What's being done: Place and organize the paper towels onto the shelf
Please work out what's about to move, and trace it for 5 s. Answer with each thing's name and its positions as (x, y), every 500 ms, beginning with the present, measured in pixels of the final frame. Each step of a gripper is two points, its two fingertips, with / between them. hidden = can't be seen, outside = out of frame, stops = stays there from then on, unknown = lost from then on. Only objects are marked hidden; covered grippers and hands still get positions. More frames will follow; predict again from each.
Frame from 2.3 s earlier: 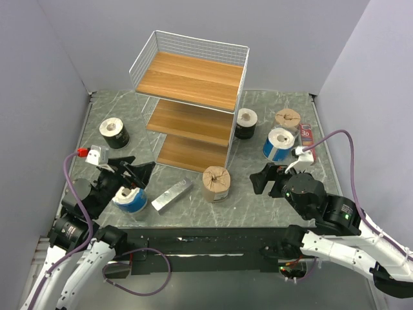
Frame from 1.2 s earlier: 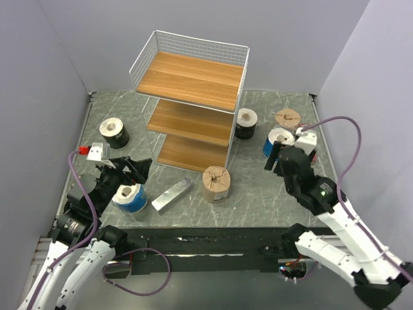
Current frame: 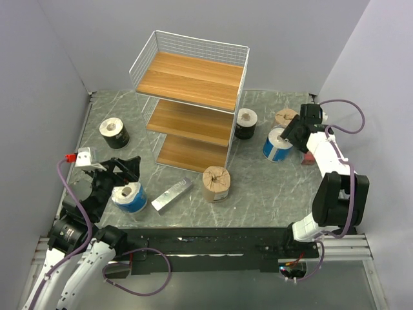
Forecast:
blue-wrapped paper roll: (278, 145) (277, 145) (275, 149) (272, 150) (278, 132) (289, 100) (262, 68) (239, 62) (225, 63) (217, 58) (212, 56)
robot's right gripper: (285, 138)/(298, 148) (281, 140)/(294, 149) (282, 144)/(291, 150) (278, 146)/(288, 148) (292, 128)/(303, 130) (303, 95)/(315, 91) (278, 59)/(288, 56) (245, 56)/(257, 55) (234, 59)/(247, 58) (232, 54)/(250, 54) (231, 51)/(252, 51)

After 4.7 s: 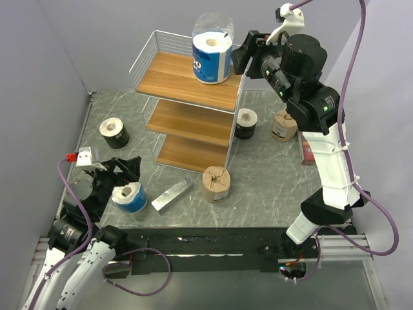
robot's left gripper: (117, 158)/(138, 156) (117, 159)/(139, 156) (101, 163)/(119, 149) (110, 192)/(125, 171) (113, 202)/(124, 181) (114, 208)/(124, 185) (114, 209)/(124, 187) (120, 201)/(127, 183) (114, 198)/(124, 177) (117, 207)/(127, 189) (122, 201)/(128, 191)
robot's right gripper: (231, 51)/(252, 51) (232, 60)/(253, 57) (255, 124)/(273, 118) (256, 155)/(273, 149) (260, 161)/(277, 154) (263, 163)/(279, 157) (263, 164)/(280, 158) (265, 163)/(282, 158) stops

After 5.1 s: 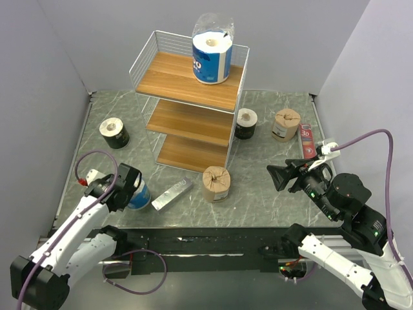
blue-wrapped paper roll: (134, 193) (132, 172) (125, 131) (137, 96) (158, 74) (165, 61) (172, 53) stops
robot's left gripper: (122, 201)/(128, 191) (115, 180)/(122, 171) (108, 135)/(117, 129) (123, 90)/(133, 86) (138, 76)/(149, 72) (143, 65)/(154, 60) (129, 51)/(152, 40) (107, 122)/(131, 114) (107, 158)/(127, 143) (93, 143)/(104, 123) (102, 143)/(111, 126)
robot's right gripper: (266, 163)/(284, 158) (269, 164)/(288, 158) (271, 165)/(290, 160) (274, 163)/(292, 158) (277, 163)/(295, 158) (277, 164)/(296, 159) (278, 164)/(297, 159) (272, 169)/(290, 164) (267, 174)/(286, 170) (279, 175)/(298, 170) (279, 176)/(298, 171)

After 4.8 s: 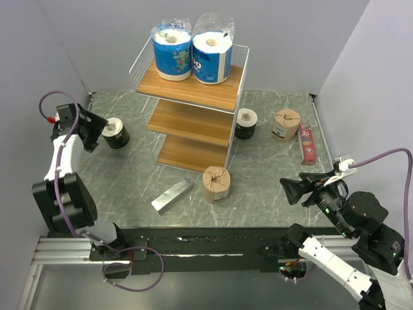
black-wrapped paper roll: (114, 133) (114, 133) (114, 133) (116, 137) (121, 156) (136, 166) (141, 149) (150, 133) (158, 121) (166, 121) (166, 121)
robot's left gripper: (98, 143)/(107, 125) (103, 142)/(112, 127) (104, 140)/(110, 130) (105, 142)/(110, 136) (108, 161)/(114, 155) (121, 170)/(127, 165) (123, 152)/(128, 147) (129, 135)/(134, 131) (142, 126)/(147, 121) (143, 119)/(155, 108) (142, 129)/(149, 123)
robot's right gripper: (279, 176)/(298, 171) (278, 175)/(296, 170) (277, 175)/(295, 170) (278, 175)/(296, 171) (284, 178)/(302, 175) stops

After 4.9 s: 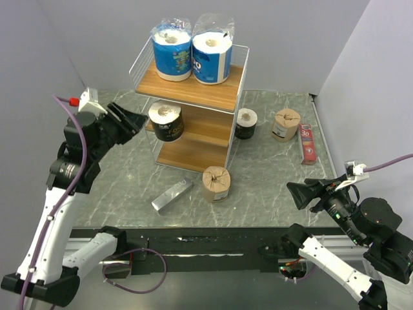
black-wrapped paper roll: (166, 121) (166, 121) (167, 116) (167, 111) stops
brown-wrapped paper roll: (216, 184) (216, 184) (216, 184) (216, 184) (216, 184) (216, 184) (216, 184) (216, 184) (216, 186) (208, 179) (185, 165)
robot's left gripper: (138, 123)/(147, 116) (154, 135)/(161, 131) (160, 127)/(167, 123) (160, 116)/(168, 112) (152, 126)/(164, 119) (169, 172)/(185, 167) (193, 182)/(211, 179) (202, 181)/(217, 179) (204, 183)/(216, 181) (198, 176)/(207, 174) (170, 159)/(178, 155)
robot's right gripper: (287, 180)/(304, 176) (286, 180)/(303, 176) (284, 178)/(302, 175) (282, 178)/(299, 175) (279, 179)/(296, 176) (279, 182)/(296, 180) (280, 183)/(298, 181) (282, 184)/(299, 181) (283, 184)/(300, 182) (284, 186)/(301, 183) (286, 186)/(304, 183)

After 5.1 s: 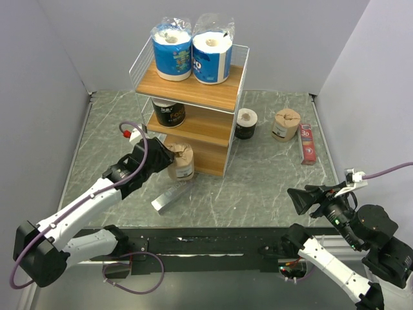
brown-wrapped paper roll: (180, 161) (180, 155) (179, 152) (176, 155) (175, 155) (175, 154) (175, 151) (175, 148) (175, 145) stops
robot's left gripper: (166, 158)/(173, 153) (166, 153)/(172, 148) (165, 152)/(170, 145) (161, 154)/(172, 143) (163, 163)/(169, 160) (171, 168)/(174, 166) (173, 159)/(176, 156) (173, 158)/(176, 155) (173, 156)/(175, 153) (174, 155)/(176, 152) (170, 162)/(175, 157)
robot's right gripper: (287, 186)/(304, 183) (289, 186)/(306, 183) (290, 186)/(307, 183) (293, 187)/(311, 184) (294, 187)/(311, 185) (294, 188)/(311, 185) (291, 188)/(308, 185) (289, 187)/(306, 184) (289, 186)/(306, 184) (289, 186)/(306, 184) (271, 174)/(291, 174)

